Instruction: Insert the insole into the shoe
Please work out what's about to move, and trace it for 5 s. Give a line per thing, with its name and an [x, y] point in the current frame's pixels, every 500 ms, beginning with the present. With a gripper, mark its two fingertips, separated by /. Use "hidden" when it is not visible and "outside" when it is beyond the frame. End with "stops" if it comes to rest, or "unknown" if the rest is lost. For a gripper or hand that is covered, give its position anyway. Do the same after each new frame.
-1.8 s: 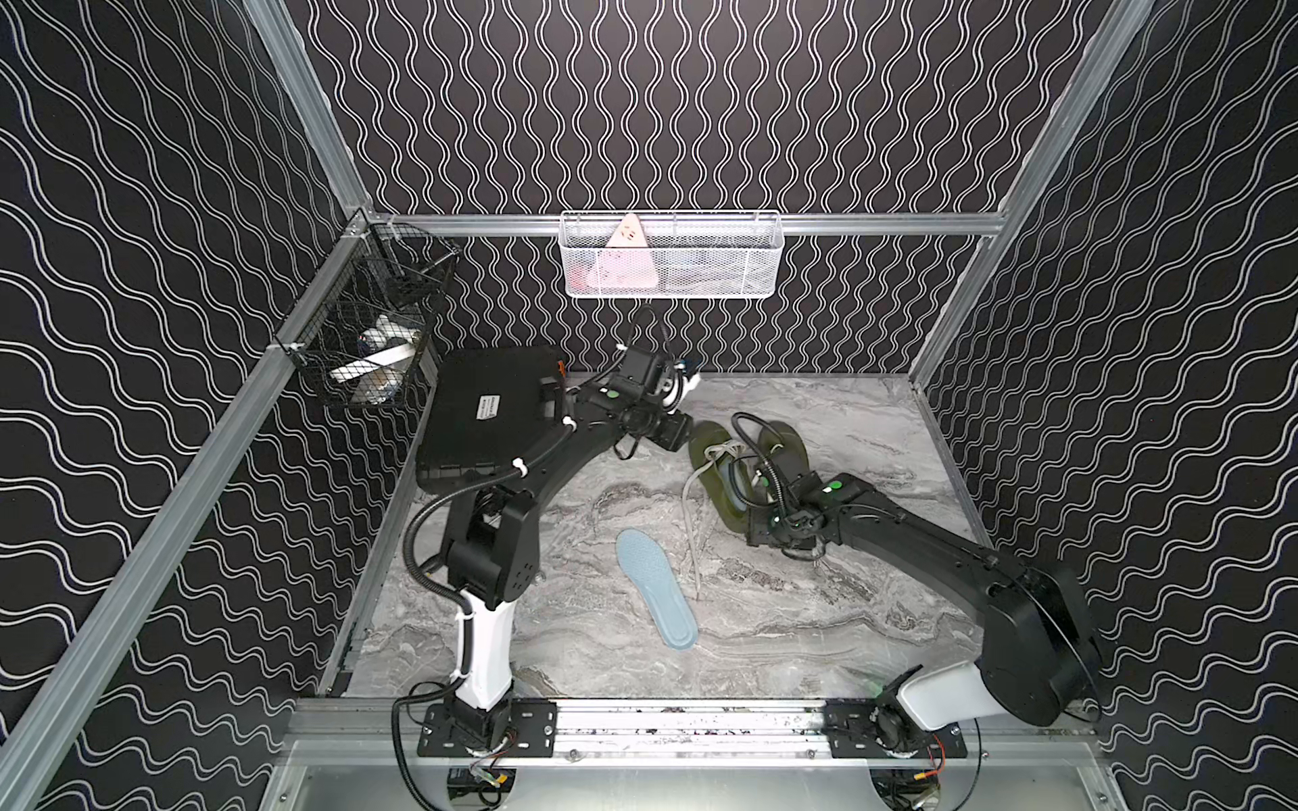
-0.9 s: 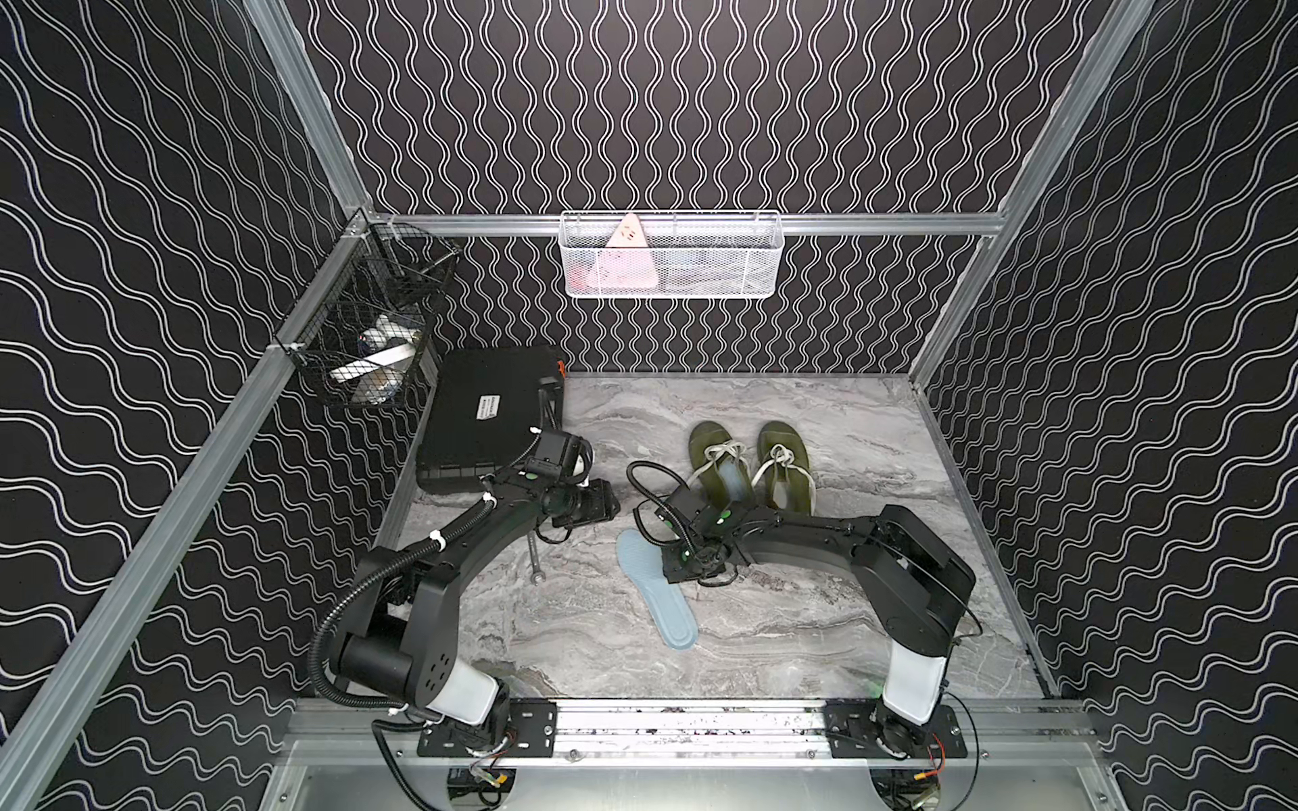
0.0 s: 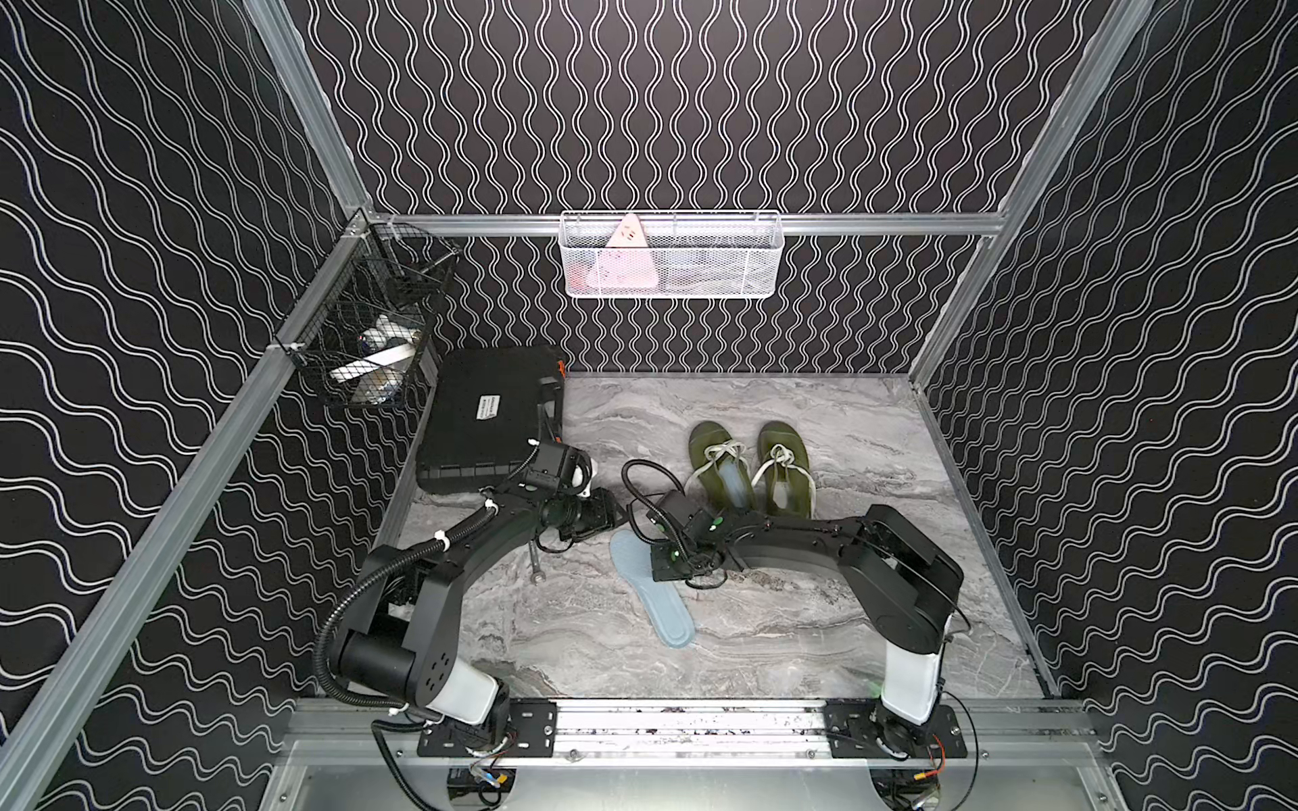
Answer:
light blue insole: [651, 584] [702, 558] [787, 525] [777, 534] [775, 535] [779, 526] [771, 526] [764, 523] stops
robot's left gripper: [608, 526]/[628, 518] [637, 512]/[655, 505] [717, 523]/[732, 517] [751, 507]/[763, 500] [756, 507]/[768, 500] [748, 507]/[764, 498] [756, 500]/[766, 494] [752, 493]/[754, 492] stops
robot's right gripper: [661, 569]/[662, 569] [713, 536]/[714, 536] [802, 507]/[803, 507] [790, 511]/[791, 511] [785, 513]/[786, 514] [792, 505]/[793, 505] [785, 507]/[785, 507] [765, 508]/[811, 512] [728, 531]/[773, 524] [735, 528]/[775, 522] [744, 528]/[768, 524]

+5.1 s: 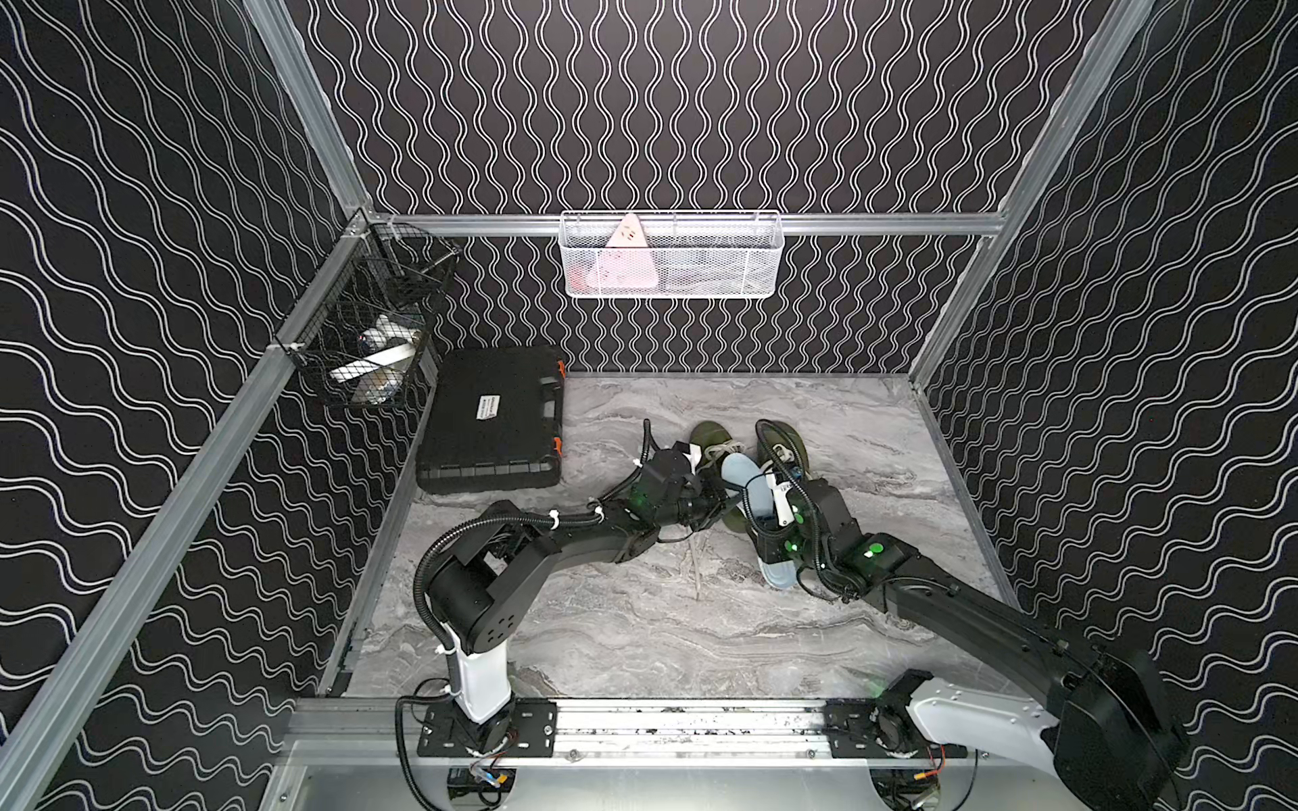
light blue insole: [763, 519] [801, 509] [863, 507] [873, 507] [868, 508] [863, 508] stops
olive green shoe: [785, 476] [785, 476] [786, 478] [787, 478] [783, 489] [779, 501] [777, 513] [777, 523] stops
robot's left gripper: [743, 494]/[746, 491] [742, 475]/[760, 461] [763, 445]/[783, 459] [771, 452]/[788, 472] [771, 454]/[772, 456] [760, 471]/[763, 472] [767, 501]/[770, 502] [760, 483]/[780, 490] [778, 478]/[790, 499] [777, 507]/[780, 525] [775, 516]/[777, 537]
robot's right gripper: [747, 527]/[766, 524] [770, 516]/[786, 516] [848, 510]/[863, 517] [854, 506]/[866, 514] [849, 508]/[859, 514] stops

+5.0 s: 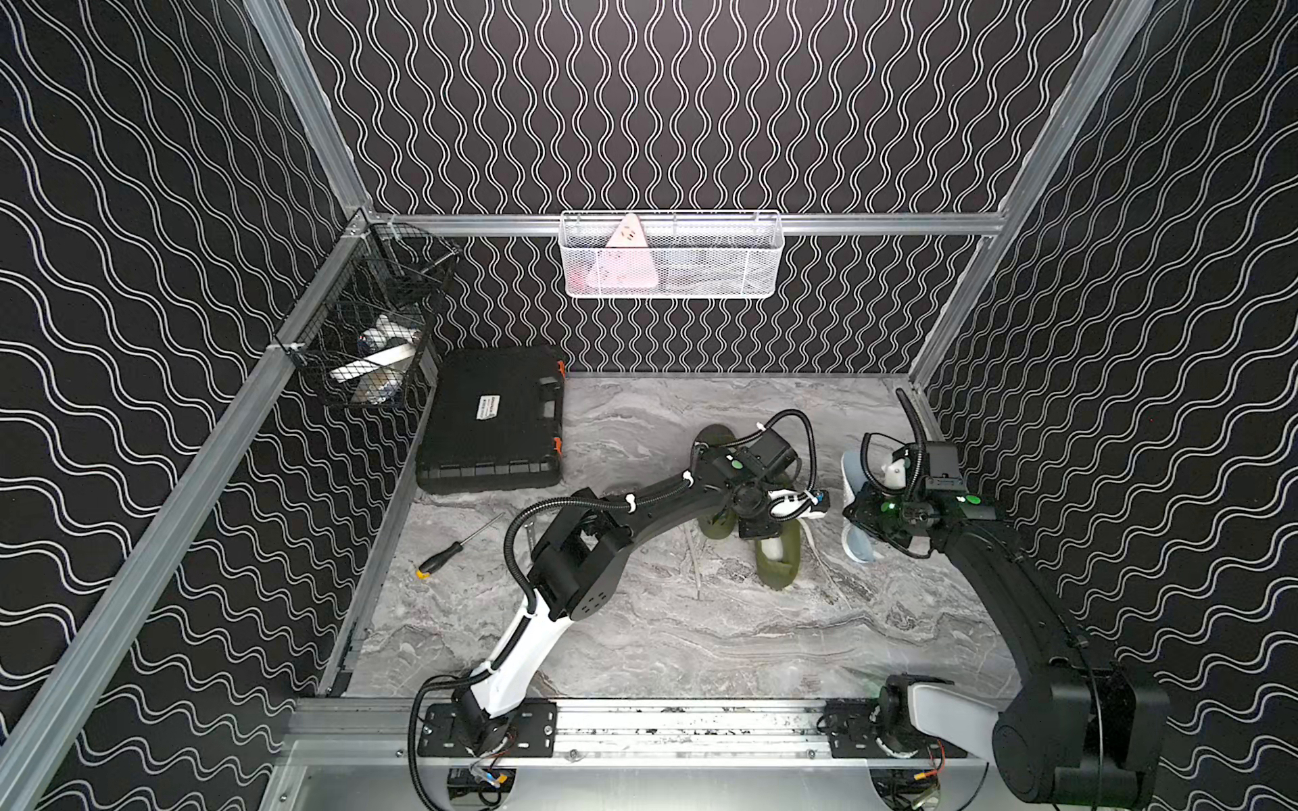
olive green shoe: [775, 525] [771, 518] [767, 505] [767, 505] [767, 503] [766, 496] [765, 487] [765, 478] [765, 494] [768, 508] [770, 513]
robot's left gripper: [775, 516]/[777, 537] [770, 512]/[769, 537] [779, 491]/[778, 515] [782, 499]/[783, 511] [771, 519]/[771, 529] [764, 495]/[764, 518] [768, 480]/[768, 482] [764, 500]/[765, 504] [764, 530]/[765, 537] [752, 541]/[754, 552] [768, 528]/[769, 545]

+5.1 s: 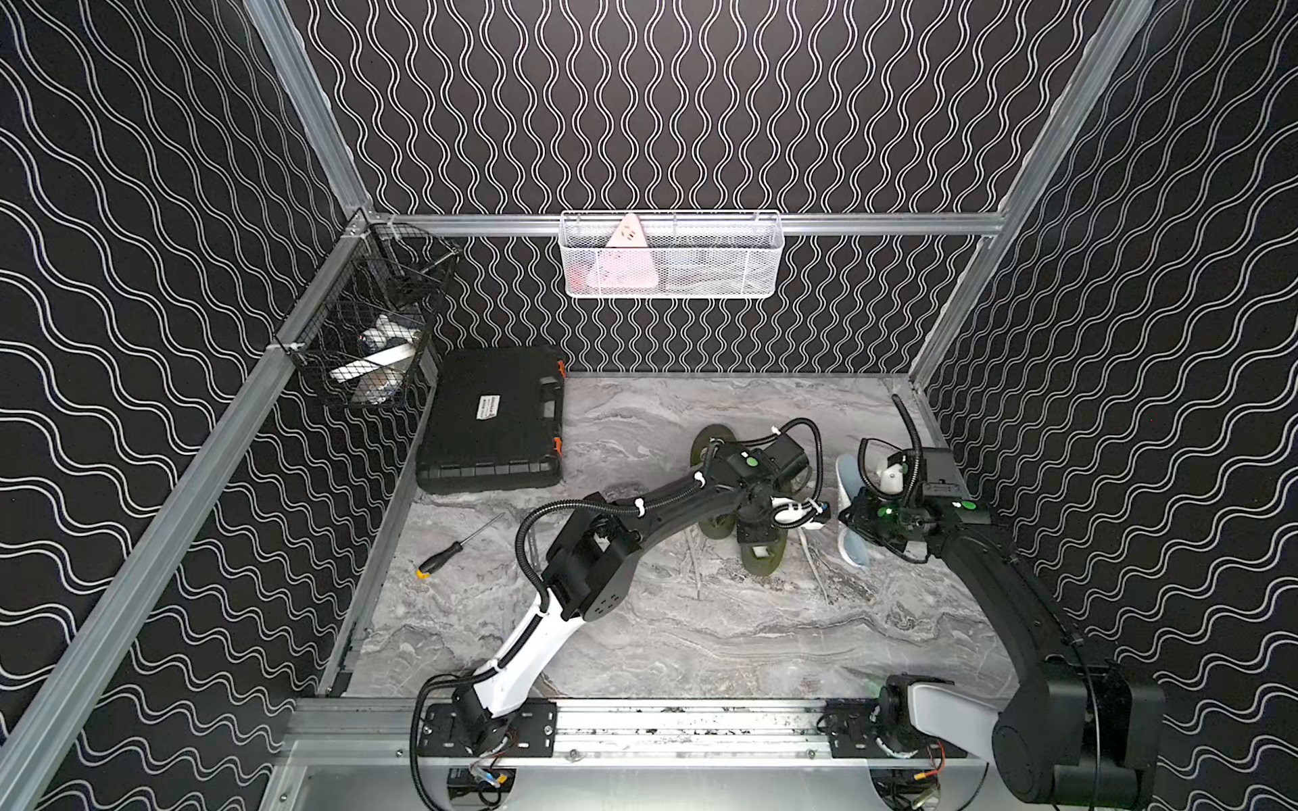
light blue insole: [854, 511] [854, 507] [854, 505] [854, 505] [819, 519] [751, 546] [717, 566] [708, 577] stops
robot's left gripper: [764, 525]/[765, 544] [762, 508]/[759, 534] [762, 502]/[756, 527] [785, 480]/[788, 507] [734, 454]/[752, 476] [622, 482]/[650, 491] [613, 499]/[641, 505] [609, 505]/[638, 510] [638, 503]/[668, 511] [671, 495]/[701, 504] [671, 496]/[701, 506]
robot's right gripper: [840, 515]/[847, 519] [841, 512]/[847, 516] [840, 510]/[846, 514] [840, 510]/[846, 513] [810, 518]/[817, 521] [735, 563]/[744, 560] [710, 580]/[720, 575] [696, 588]/[727, 571] [753, 520]/[784, 515] [765, 503]/[785, 503] [757, 497]/[773, 497]

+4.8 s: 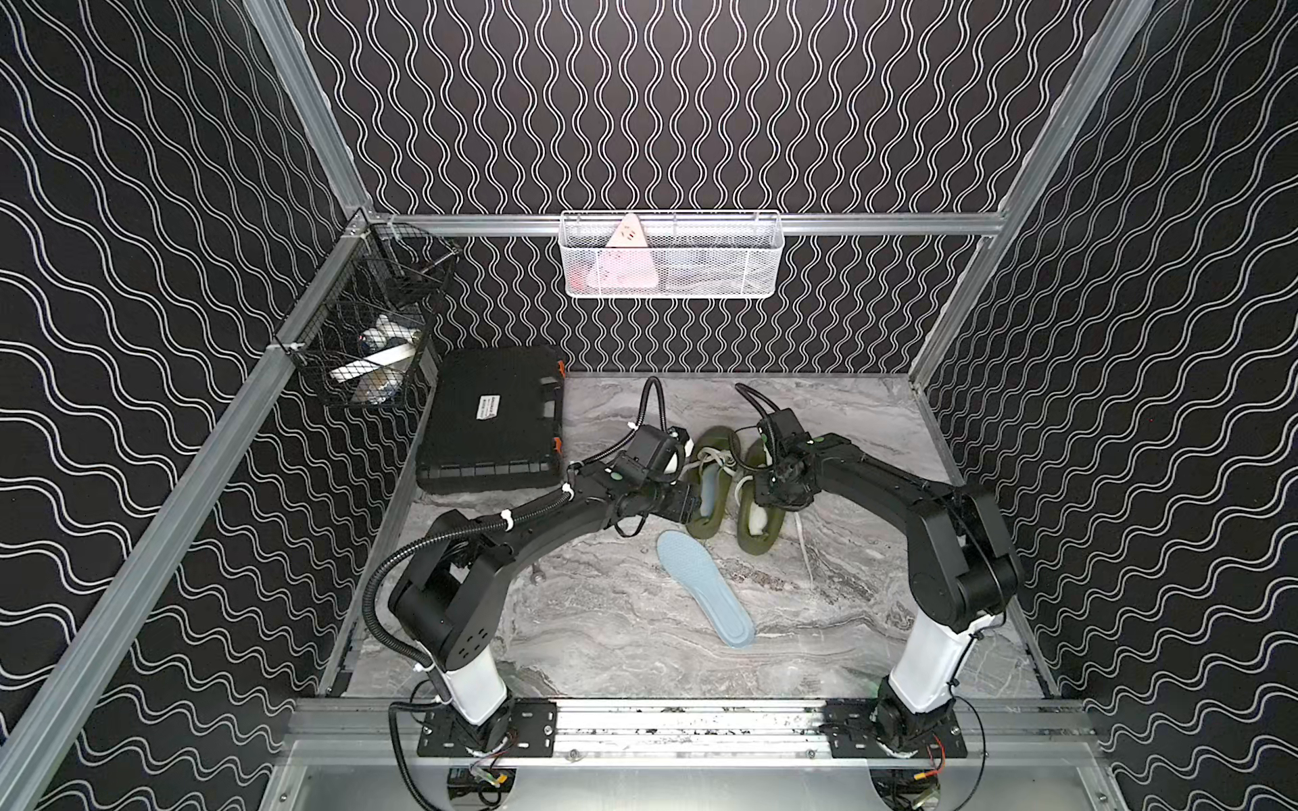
olive green shoe: [763, 495] [763, 507] [764, 520] [765, 530] [767, 532] [770, 529] [769, 528] stops
robot's left gripper: [671, 495]/[701, 504] [672, 497]/[702, 506] [691, 502]/[720, 513] [730, 511]/[759, 527] [750, 521]/[754, 523] [752, 516]/[754, 517] stops
robot's right gripper: [760, 497]/[776, 497] [759, 499]/[768, 499] [772, 504]/[773, 504] [778, 523]/[779, 523] [782, 526]/[783, 526] [806, 530]/[809, 530] [795, 520]/[811, 517] [758, 529]/[770, 522] [747, 533]/[763, 523] [755, 530]/[770, 521] [763, 507]/[764, 506]

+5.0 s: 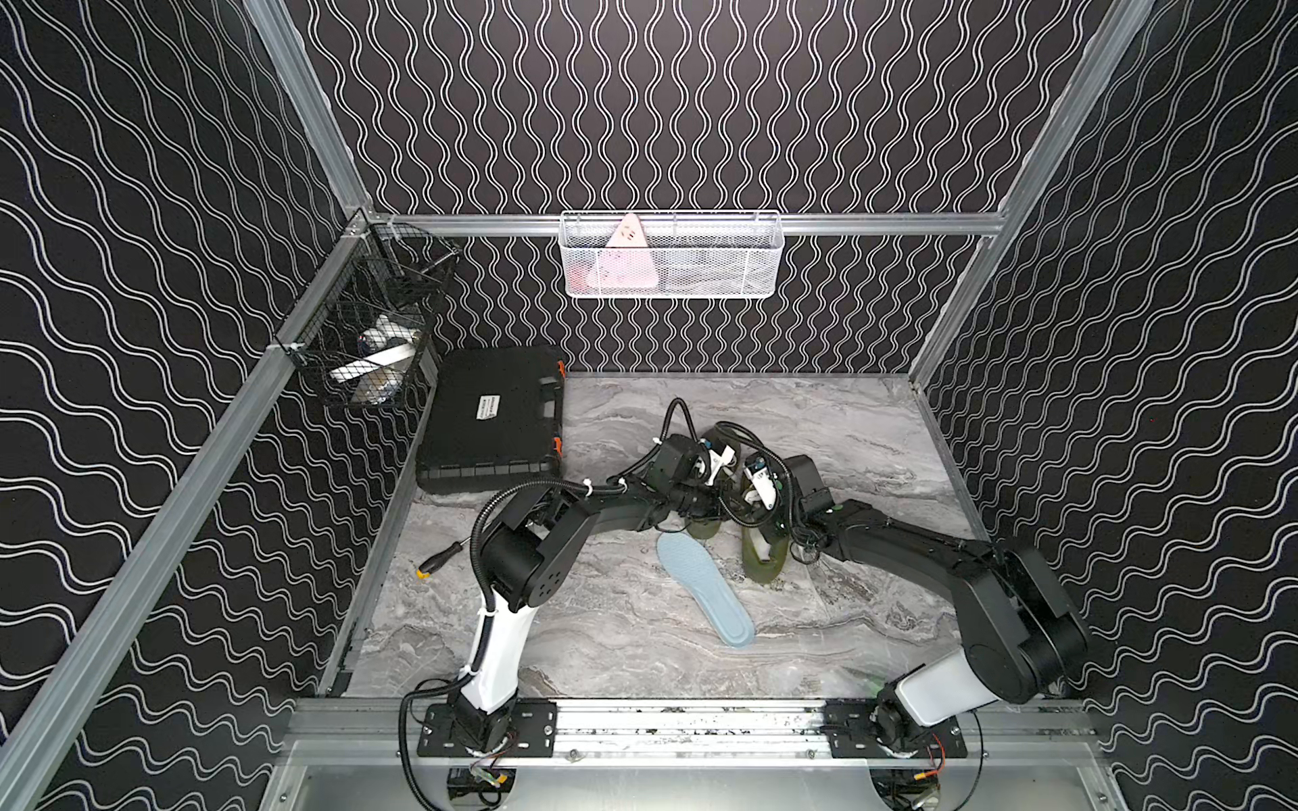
olive green shoe: [763, 521] [763, 523] [767, 525] [763, 531] [766, 533] [769, 535] [769, 545] stops
robot's left gripper: [749, 509]/[750, 509] [744, 513]/[746, 513] [746, 519]/[748, 519] [746, 527]/[747, 527] [753, 526]/[755, 526] [758, 527]/[759, 527] [758, 539]/[760, 539] [755, 547]/[757, 547] stops
robot's right gripper: [763, 507]/[764, 506] [768, 500]/[769, 499] [778, 492]/[779, 492] [771, 483]/[780, 481] [777, 515]/[804, 518] [781, 544]/[794, 559] [764, 543]/[772, 559] [770, 549]/[778, 568] [767, 540]/[772, 555] [766, 542]/[768, 549] [776, 533]/[776, 534]

